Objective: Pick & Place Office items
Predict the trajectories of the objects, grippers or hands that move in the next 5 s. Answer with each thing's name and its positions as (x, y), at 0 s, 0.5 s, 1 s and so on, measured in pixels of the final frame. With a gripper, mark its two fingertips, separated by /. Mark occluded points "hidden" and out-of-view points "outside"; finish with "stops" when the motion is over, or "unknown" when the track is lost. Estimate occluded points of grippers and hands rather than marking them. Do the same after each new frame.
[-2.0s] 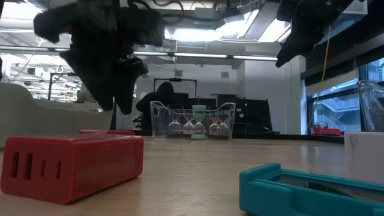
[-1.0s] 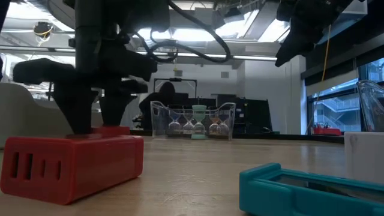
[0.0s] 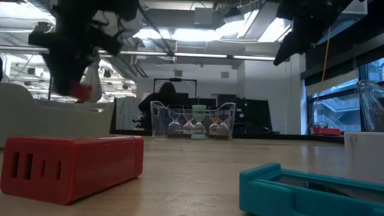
red four-port USB charger: (73, 167) (73, 167) (73, 167) (73, 167) (73, 167) (73, 167) (73, 167) (84, 169) (89, 170) stops
robot's left gripper: (73, 93)/(65, 96) (65, 116)/(63, 121) (77, 120)/(82, 124) (75, 121)/(79, 124) (94, 101)/(97, 102) (111, 55)/(122, 27) (102, 83)/(136, 32) (68, 147)/(115, 86) (72, 158)/(112, 117) (104, 96)/(124, 72) (115, 62)/(122, 15)
robot's right gripper: (277, 59)/(274, 65) (273, 55)/(267, 59) (273, 51)/(266, 56) (271, 42)/(264, 52) (257, 32)/(255, 43) (255, 38)/(253, 48) (249, 66)/(247, 71) (246, 69)/(245, 74) (246, 65)/(242, 69) (275, 22)/(250, 38) (270, 22)/(250, 37)

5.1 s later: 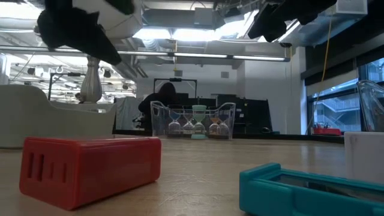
pale grey block: hidden hidden hidden hidden hidden hidden hidden hidden hidden (75, 86) (65, 109)
robot's left gripper: (121, 62)/(134, 16) (30, 68)/(72, 38) outside outside outside outside outside outside (90, 68)/(107, 71) (56, 86)/(72, 95) (60, 108)/(74, 116)
robot's right gripper: (270, 21)/(249, 37) (270, 23)/(249, 36) (271, 24)/(248, 35) (271, 25)/(248, 35) (276, 42)/(252, 50) (278, 53)/(254, 59) (278, 53)/(254, 59) (277, 53)/(254, 58) (277, 52)/(254, 59) (276, 51)/(253, 58) (271, 43)/(249, 51)

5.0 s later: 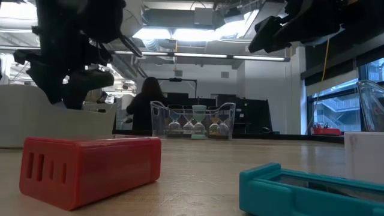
robot's left gripper: (60, 108)/(74, 116) (68, 110)/(84, 119) (90, 83)/(106, 90) (137, 69)/(158, 53) (142, 110)/(172, 79) (138, 104)/(170, 60) (76, 106)/(25, 57) (97, 101)/(60, 66) (100, 102)/(72, 71) (91, 116)/(133, 78) (86, 143)/(125, 116)
robot's right gripper: (271, 43)/(249, 51) (271, 41)/(248, 49) (270, 41)/(248, 50) (266, 32)/(246, 45) (263, 24)/(245, 42) (263, 26)/(247, 47) (279, 7)/(253, 29) (301, 71)/(281, 93) (289, 69)/(282, 94) (274, 72)/(265, 86) (273, 78)/(262, 83)

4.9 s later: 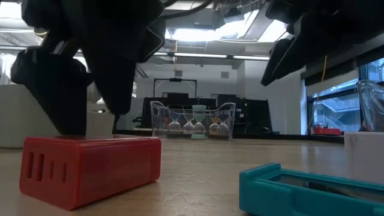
red four-port USB charger: (89, 170) (89, 170) (89, 170) (90, 170) (90, 170) (90, 171) (91, 170) (101, 167) (92, 149) (77, 127) (62, 105)
robot's left gripper: (82, 142)/(122, 115) (89, 142)/(125, 117) (107, 139)/(145, 118) (113, 136)/(151, 115) (135, 126)/(180, 99) (110, 137)/(161, 135) (83, 161)/(137, 168) (85, 176)/(102, 194) (121, 59)/(133, 58) (65, 61)/(77, 64) (55, 112)/(69, 115)
robot's right gripper: (273, 77)/(262, 84) (268, 72)/(263, 72) (271, 70)/(264, 67) (318, 72)/(287, 79) (325, 71)/(291, 80) (323, 68)/(289, 78) (322, 67)/(289, 77) (322, 67)/(289, 77) (321, 66)/(288, 77) (320, 63)/(287, 75) (318, 62)/(285, 74)

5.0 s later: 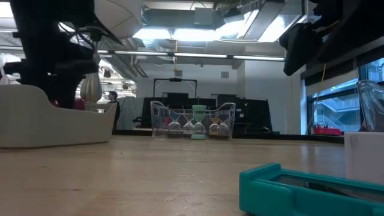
robot's left gripper: (55, 112)/(69, 115) (58, 112)/(79, 116) (92, 80)/(110, 77) (132, 43)/(147, 24) (144, 19)/outside (144, 19)/outside (145, 19)/outside (140, 26)/(152, 8) (138, 28)/(149, 11) (139, 35)/(150, 21) (140, 34)/(151, 21)
robot's right gripper: (318, 62)/(285, 74) (315, 62)/(284, 74) (317, 62)/(285, 74) (314, 57)/(282, 70) (302, 38)/(270, 54) (311, 4)/(280, 46) (311, 12)/(300, 64) (307, 66)/(309, 101) (323, 108)/(324, 125) (349, 148)/(346, 151) (351, 150)/(348, 151)

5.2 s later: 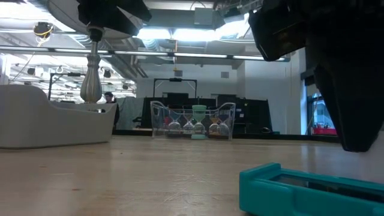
white charger block: (377, 157) (377, 154) (359, 72) (362, 31) hidden hidden hidden hidden hidden hidden hidden
robot's left gripper: (140, 34)/(151, 21) (140, 34)/(151, 21) (139, 34)/(151, 21) (138, 36)/(149, 23) (138, 36)/(149, 23) (138, 36)/(149, 23) (138, 36)/(149, 24) (138, 36)/(149, 23) (138, 37)/(148, 24) (154, 29)/outside (157, 30)/(114, 4)
robot's right gripper: (352, 150)/(350, 151) (350, 147)/(347, 148) (297, 49)/(298, 54) (371, 28)/(373, 30) outside outside outside outside outside/(366, 21) outside outside/(332, 33)

